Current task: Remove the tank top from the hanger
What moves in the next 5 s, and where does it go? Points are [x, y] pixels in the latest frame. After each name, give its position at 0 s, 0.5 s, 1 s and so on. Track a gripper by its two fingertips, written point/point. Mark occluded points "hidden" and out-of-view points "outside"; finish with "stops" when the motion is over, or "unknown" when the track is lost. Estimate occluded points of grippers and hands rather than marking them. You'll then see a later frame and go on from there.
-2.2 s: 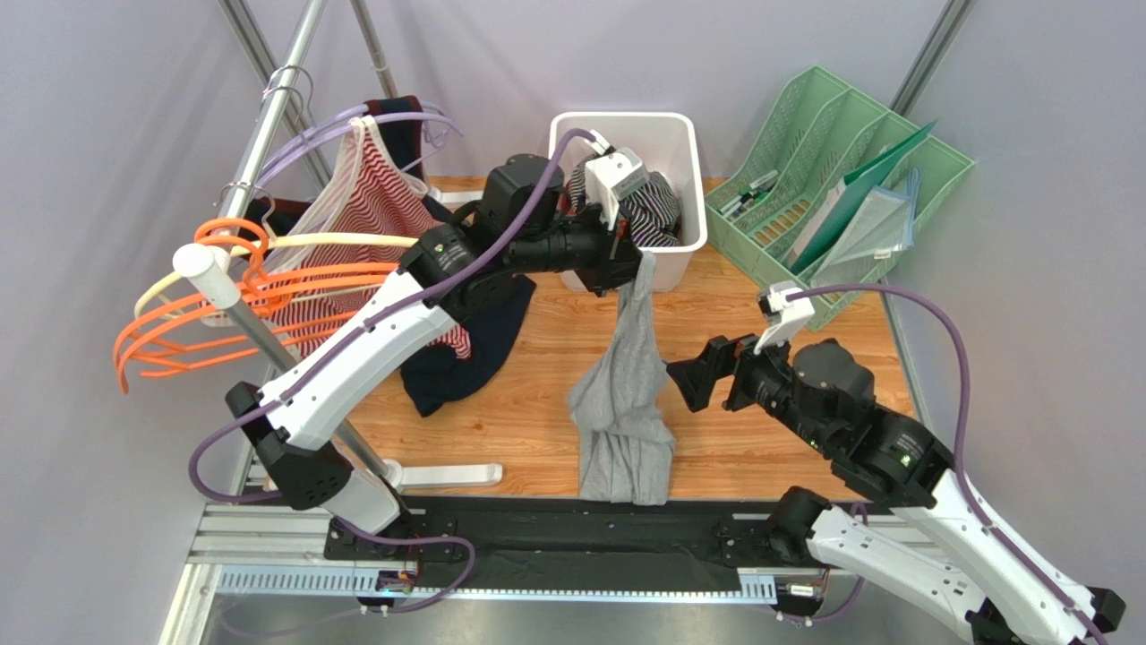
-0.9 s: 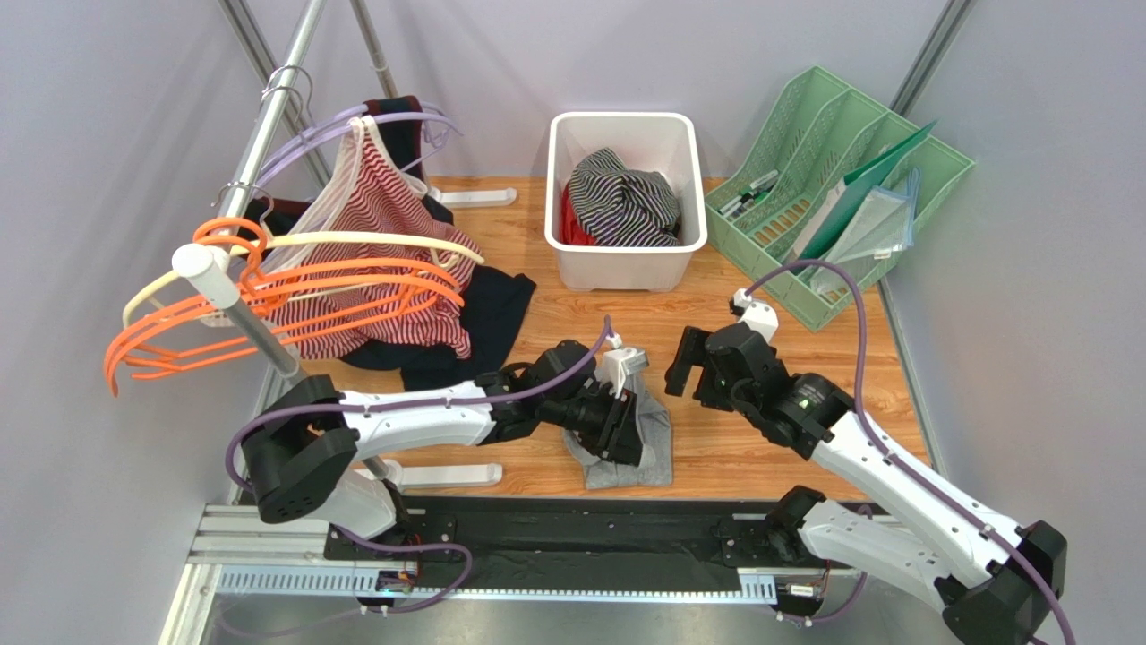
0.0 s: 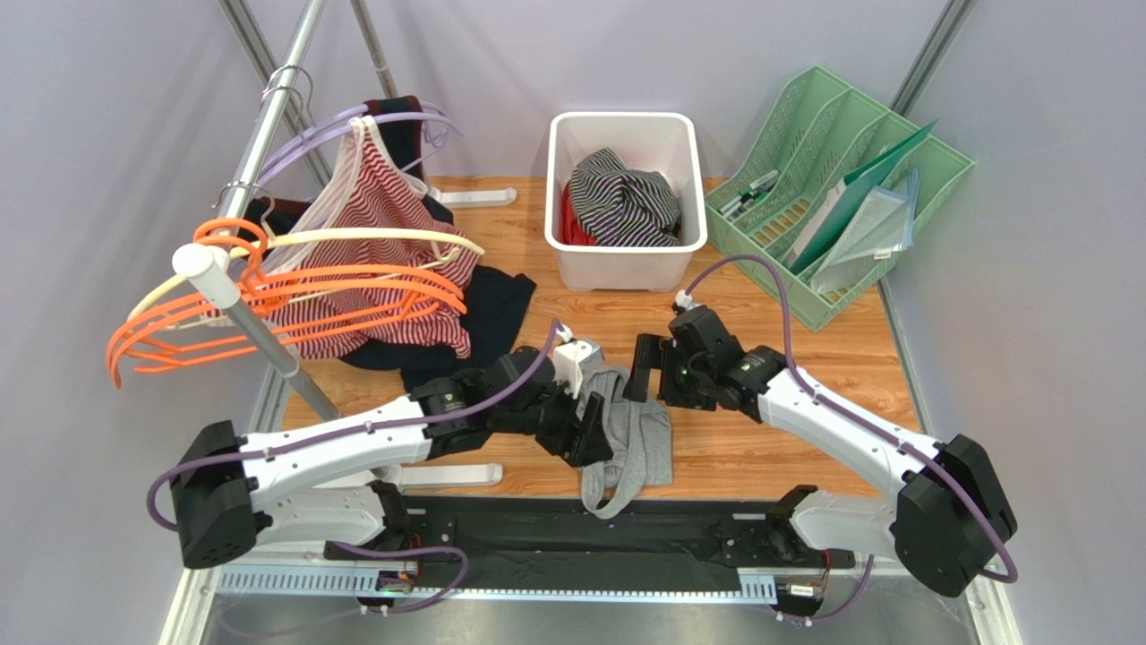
grey tank top: [625, 439] [624, 440] [621, 428] [636, 296] [623, 181] [598, 193] stops
robot's left gripper: [586, 436]/[611, 455] [578, 430]/[598, 455] [549, 431]/[566, 461] [483, 425]/[500, 458] [433, 426]/[447, 462] stops
robot's right gripper: [624, 395]/[671, 401] [596, 437]/[644, 428] [613, 434]/[624, 430] [639, 317]/[640, 317] [632, 110]/[632, 110] [612, 209]/[620, 209] [603, 166]/[647, 165] [514, 101]/[558, 81] [425, 149]/[458, 117] [413, 139]/[443, 113] [408, 133]/[433, 109]

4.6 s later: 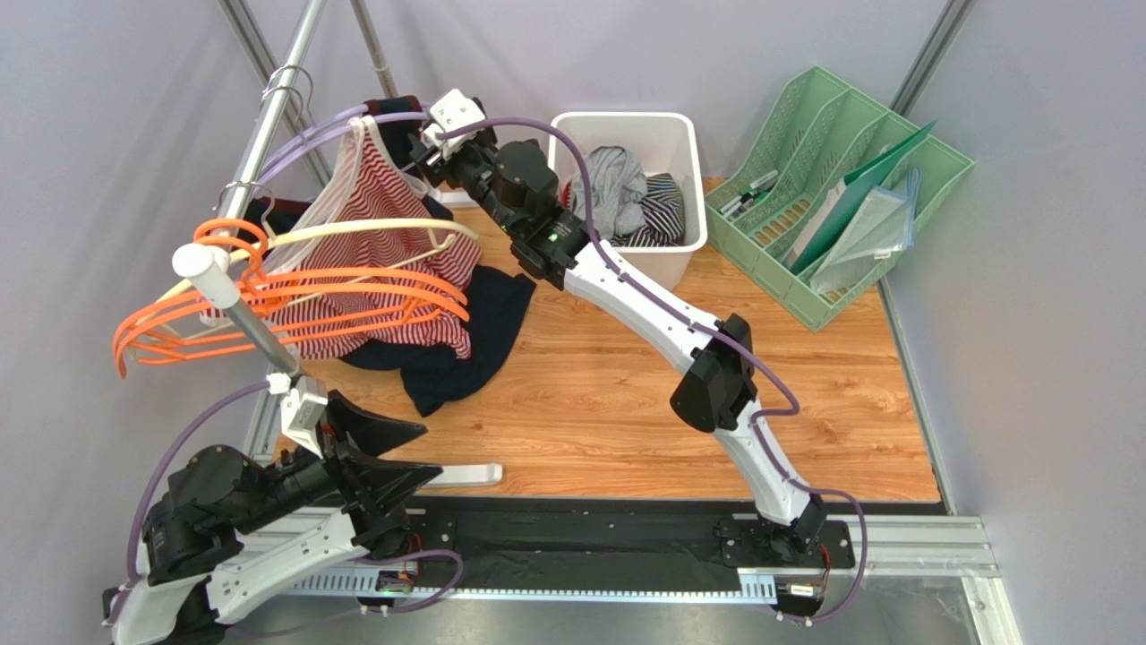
robot's left gripper: [427, 429]/[442, 465] [429, 430]/[443, 465] [433, 434]/[446, 471] [433, 434]/[446, 471] [433, 434]/[446, 471] [476, 463]/[472, 508] [528, 417]/[512, 478] [577, 183]/[624, 197] [443, 133]/[492, 103] [397, 115]/[448, 68] [407, 123]/[454, 77]
robot's right gripper: [414, 133]/[444, 108] [406, 137]/[430, 112] [388, 133]/[404, 116] [379, 132]/[389, 120] [380, 130]/[403, 105] [416, 159]/[445, 130] [512, 178]/[562, 147] [598, 273]/[648, 257] [657, 283]/[707, 280] [693, 288]/[743, 287] [681, 297]/[732, 295]

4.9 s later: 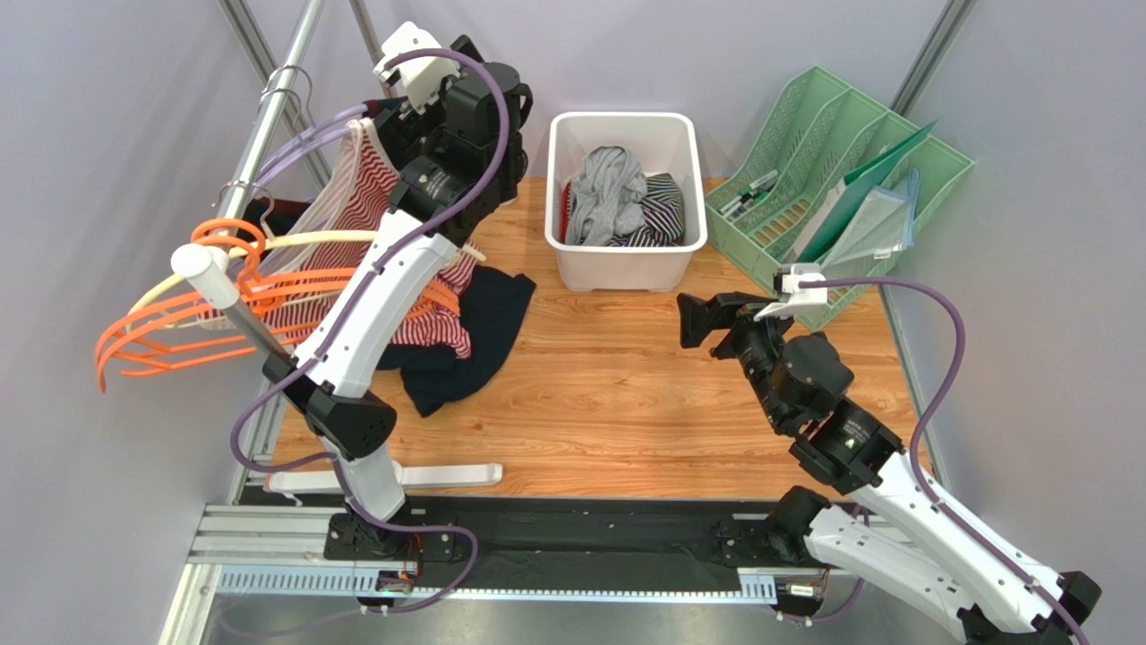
red and white striped tank top: [374, 258] [374, 258] [366, 255] [359, 254] [360, 257] [372, 264] [386, 273] [433, 273] [476, 278] [506, 285] [517, 287]
lilac plastic hanger: [333, 161] [331, 161] [306, 163] [290, 165] [289, 169] [352, 174] [414, 195] [476, 205] [522, 213] [553, 225] [565, 231]
robot's left gripper: [407, 123]/[454, 77] [398, 130]/[428, 97] [397, 118]/[415, 97] [402, 117]/[412, 106] [433, 110]/[443, 100] [491, 149]/[501, 143] [547, 223]/[556, 221] [609, 244]/[619, 243] [665, 283]/[675, 285] [679, 305]/[689, 307] [688, 316]/[697, 318]
robot's right gripper: [681, 296]/[732, 294] [677, 304]/[729, 301] [674, 305]/[726, 301] [674, 307]/[725, 302] [671, 307]/[723, 303] [658, 315]/[709, 307] [655, 311]/[706, 298] [698, 305]/[751, 294] [688, 341]/[725, 316] [658, 369]/[686, 343] [660, 345]/[664, 341]

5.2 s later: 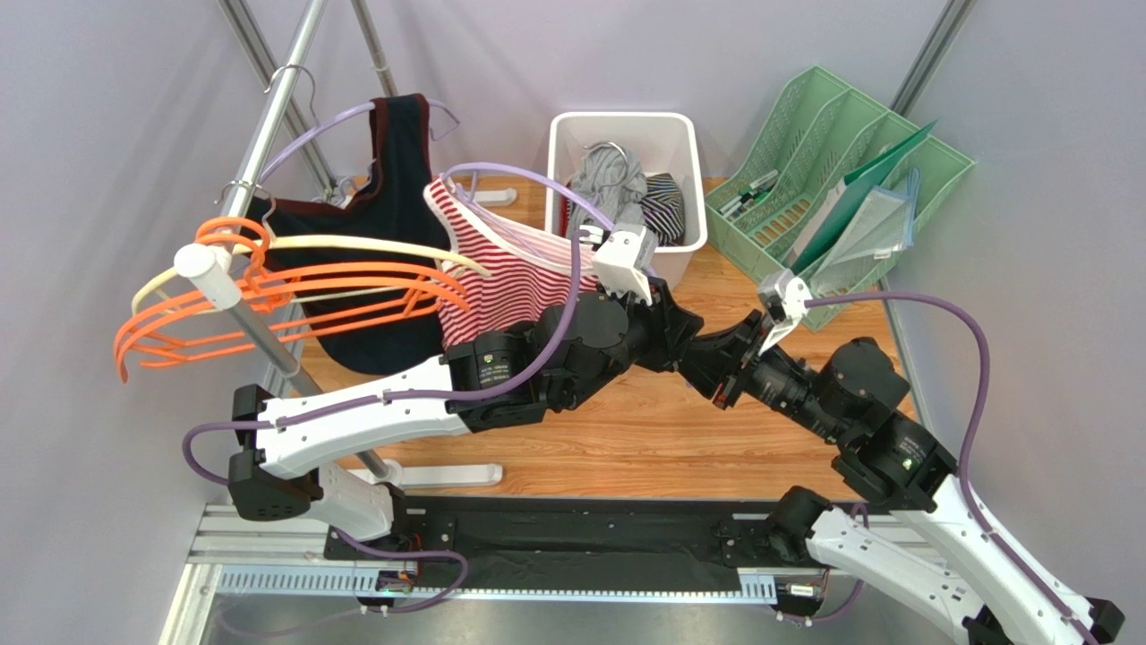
red and white striped tank top: [516, 287] [574, 278] [645, 290] [678, 302] [684, 310] [683, 312] [681, 309] [673, 317] [660, 336] [663, 348] [655, 347]
lilac plastic hanger: [566, 229] [639, 222] [694, 220] [721, 238] [726, 247] [722, 252] [726, 255] [707, 230] [667, 188] [653, 181] [634, 187]
robot's left gripper: [691, 316]/[700, 319] [695, 296]/[715, 303] [632, 265]/[659, 278] [543, 177]/[588, 184] [572, 174]/[609, 179] [575, 163]/[591, 164] [568, 162]/[568, 162] [579, 203]/[579, 203] [558, 201]/[588, 206] [595, 200]/[620, 200] [635, 201]/[653, 199]
robot's right gripper: [666, 345]/[667, 344] [702, 352]/[703, 351] [751, 361]/[752, 360] [786, 387]/[788, 386] [789, 397]/[790, 396] [786, 403]/[787, 402] [797, 407]/[797, 405] [784, 378]/[785, 377] [705, 322]/[707, 321] [700, 311]/[702, 310] [682, 319]/[683, 318]

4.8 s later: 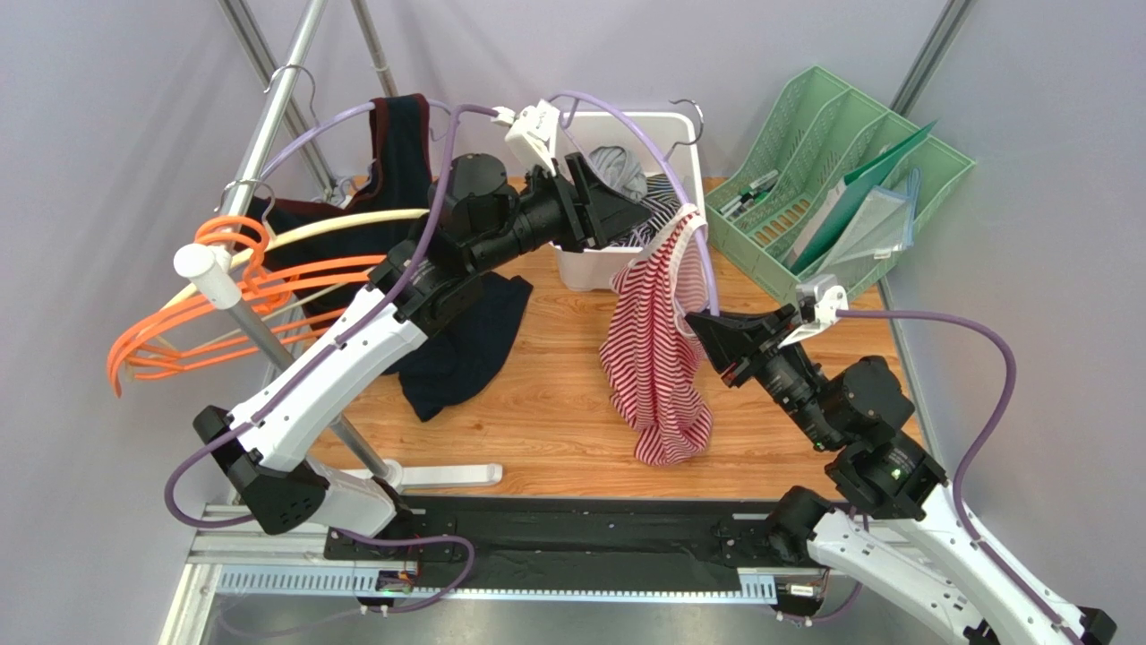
red and white striped tank top: [659, 346] [651, 349] [649, 351] [647, 355] [629, 381] [620, 394] stops
lilac plastic hanger: [645, 183] [621, 193] [616, 196] [609, 189] [560, 156] [535, 174] [540, 194] [559, 186] [569, 186] [573, 207] [564, 217]
robot's left gripper: [627, 211]/[648, 210] [638, 199]/[653, 195] [645, 196]/[654, 193] [650, 190]/[650, 190] [610, 180]/[610, 180] [595, 204]/[595, 204] [592, 210]/[592, 210] [610, 233]/[615, 230] [640, 270]/[649, 267] [656, 285]/[656, 285] [666, 270]/[666, 270]
robot's right gripper: [692, 313]/[693, 312] [678, 322]/[680, 322] [674, 325]/[676, 324] [672, 323]/[673, 322] [669, 321]/[711, 307] [620, 337]/[657, 308] [613, 337]/[629, 321] [623, 325]/[624, 324] [634, 321]/[635, 320] [644, 339]/[645, 338] [698, 337]/[732, 318]

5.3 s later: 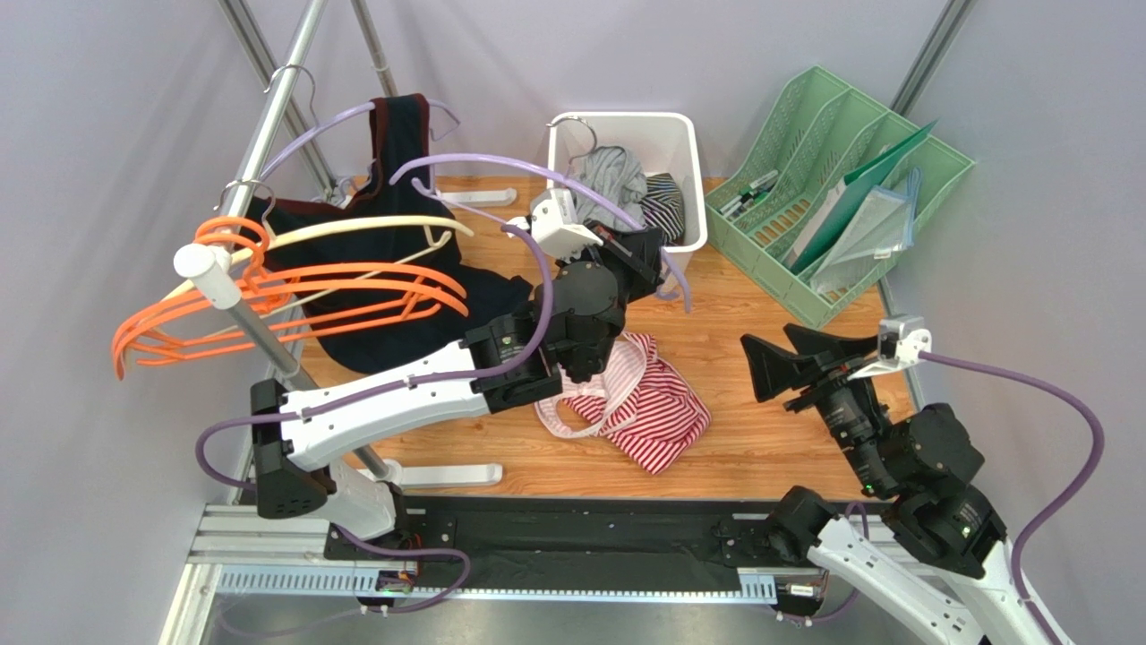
lilac plastic hanger: [548, 204] [498, 194] [418, 176] [360, 165] [335, 185] [321, 205] [310, 210] [286, 215] [330, 210] [315, 218] [308, 213]
robot's left gripper: [656, 229]/[656, 229] [615, 179]/[615, 179] [541, 140]/[541, 140] [443, 124]/[443, 124] [399, 137]/[399, 137] [402, 175]/[407, 151] [400, 196]/[411, 138] [420, 226]/[428, 170] [506, 220]/[535, 176] [604, 211]/[633, 215] [608, 268]/[612, 312]
robot's right gripper: [743, 336]/[784, 325] [725, 341]/[774, 330] [695, 354]/[742, 341] [683, 358]/[729, 345] [674, 355]/[720, 342] [661, 357]/[706, 343] [651, 357]/[695, 344] [645, 358]/[689, 346] [616, 368]/[661, 359] [584, 394]/[630, 382] [584, 404]/[629, 388]

